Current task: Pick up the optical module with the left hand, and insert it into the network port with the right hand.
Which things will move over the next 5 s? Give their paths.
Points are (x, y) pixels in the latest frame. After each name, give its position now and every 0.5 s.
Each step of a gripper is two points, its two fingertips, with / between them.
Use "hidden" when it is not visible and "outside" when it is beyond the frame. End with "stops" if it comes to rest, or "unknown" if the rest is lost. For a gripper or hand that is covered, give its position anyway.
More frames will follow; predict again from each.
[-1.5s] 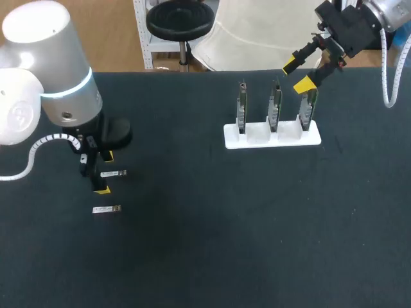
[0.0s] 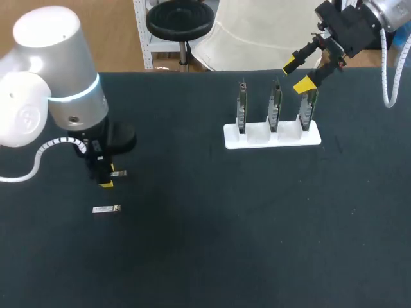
silver optical module: (114, 173) (127, 160) (142, 102) (174, 48) (218, 29) (250, 29) (266, 37) (275, 46) (277, 54) (277, 58) (281, 62)
robot's left gripper: (110, 174)/(109, 185) (119, 169)/(119, 173) (136, 105)/(137, 109) (171, 47)/(174, 50) (219, 32)/(220, 35) (250, 33)/(252, 37) (266, 43)/(268, 46) (277, 53)/(278, 56) (278, 60)/(279, 63) (277, 63)/(278, 66) (282, 67)/(284, 70)

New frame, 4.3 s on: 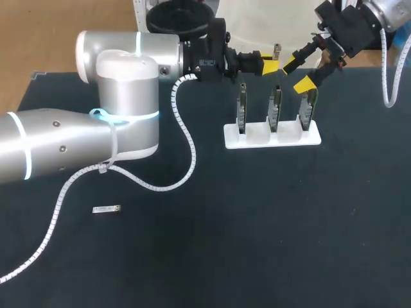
silver optical module: (275, 56) (280, 60) (284, 65) stops
robot's left gripper: (275, 62)/(277, 64) (281, 64)/(282, 67) (284, 70)/(286, 73) stops
robot's right gripper: (296, 89)/(285, 72) (296, 89)/(285, 72) (296, 89)/(285, 72) (296, 89)/(285, 72) (296, 89)/(285, 72) (296, 89)/(285, 72) (296, 89)/(285, 72) (296, 89)/(285, 72) (297, 84)/(286, 66) (296, 73)/(285, 53) (293, 69)/(281, 48)

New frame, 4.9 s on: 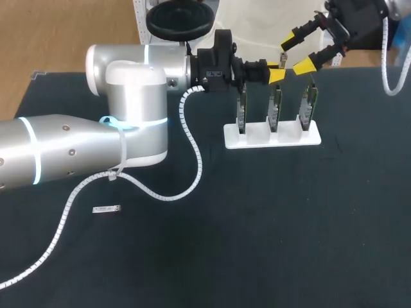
robot's left gripper: (282, 70)/(283, 72) (282, 70)/(283, 72) (282, 70)/(283, 72) (282, 70)/(283, 72) (282, 70)/(283, 72) (281, 69)/(282, 72) (280, 66)/(284, 76) (274, 59)/(282, 82) (265, 65)/(274, 90) (264, 70)/(274, 94) (265, 74)/(272, 97)
robot's right gripper: (294, 70)/(282, 49) (286, 70)/(275, 48) (284, 68)/(274, 46) (284, 66)/(275, 44) (284, 64)/(277, 48) (281, 58)/(280, 54) stops

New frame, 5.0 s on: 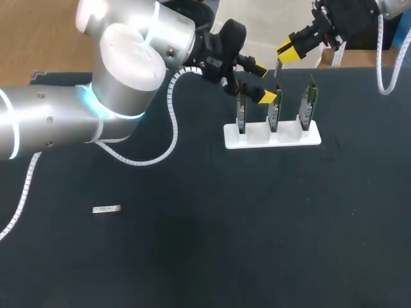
silver optical module: (278, 66) (278, 67) (279, 68) (279, 70) (277, 73) (278, 74) (278, 75) (278, 77) stops
robot's right gripper: (280, 58)/(278, 54) (280, 59)/(278, 56) (280, 60)/(279, 57) (277, 63)/(276, 59) (278, 66)/(277, 62) (280, 67)/(279, 63) (280, 68)/(279, 65) (280, 68)/(279, 64) (281, 69)/(279, 65) (280, 71)/(278, 67) (282, 75)/(277, 62)

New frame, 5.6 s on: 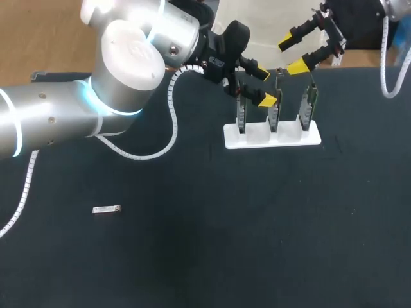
silver optical module: (278, 79) (278, 79) (278, 80) (277, 86) (277, 91) stops
robot's right gripper: (288, 70)/(279, 48) (278, 62)/(277, 58) (277, 66)/(277, 66) (277, 75)/(277, 75) (275, 79)/(275, 78) (274, 80)/(274, 80) (279, 68)/(279, 68) (314, 64)/(314, 64) (334, 71)/(334, 71) (332, 74)/(332, 74) (335, 80)/(327, 69)

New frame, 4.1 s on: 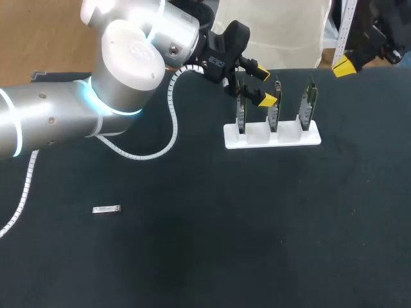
robot's left gripper: (267, 77)/(273, 101) (267, 77)/(273, 101) (267, 77)/(273, 101) (267, 58)/(273, 84) (227, 16)/(232, 52) (129, 82)/(138, 118) (72, 145)/(80, 186) (84, 166)/(86, 204) (94, 182)/(94, 218) (100, 193)/(100, 227) (92, 199)/(93, 233)
robot's right gripper: (334, 73)/(334, 72) (332, 74)/(331, 74) (336, 81)/(327, 68) (339, 84)/(324, 65) stops

